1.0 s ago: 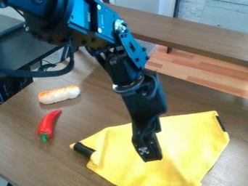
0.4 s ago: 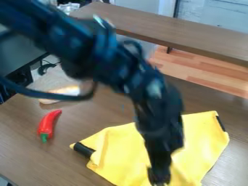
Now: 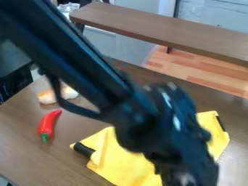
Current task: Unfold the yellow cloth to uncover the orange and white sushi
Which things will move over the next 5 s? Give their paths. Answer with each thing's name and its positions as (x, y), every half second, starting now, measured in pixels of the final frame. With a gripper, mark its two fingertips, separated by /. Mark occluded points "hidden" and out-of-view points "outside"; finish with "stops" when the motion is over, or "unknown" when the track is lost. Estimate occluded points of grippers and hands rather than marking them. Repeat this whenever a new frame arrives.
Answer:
yellow cloth with black taped corners: (157, 152) (157, 152) (157, 152) (157, 152) (157, 152) (157, 152) (157, 152) (156, 151) (152, 148) (153, 145) (153, 141)
black robot gripper: outside outside outside (165, 185)/(181, 185) (165, 185)/(181, 185) (164, 183)/(180, 185) (165, 176)/(176, 185) (162, 181)/(167, 183) (153, 163)/(157, 166) (145, 129)/(150, 131) (140, 110)/(145, 112)

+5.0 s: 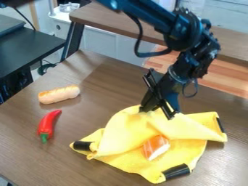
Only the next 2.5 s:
yellow cloth with black taped corners: (153, 141) (148, 132) (144, 126) (143, 126) (143, 127) (142, 124)
black robot gripper: (140, 110)/(145, 112) (132, 92)/(137, 94) (126, 80)/(130, 81) (124, 80)/(129, 80) (122, 83)/(127, 83) (114, 65)/(121, 71)

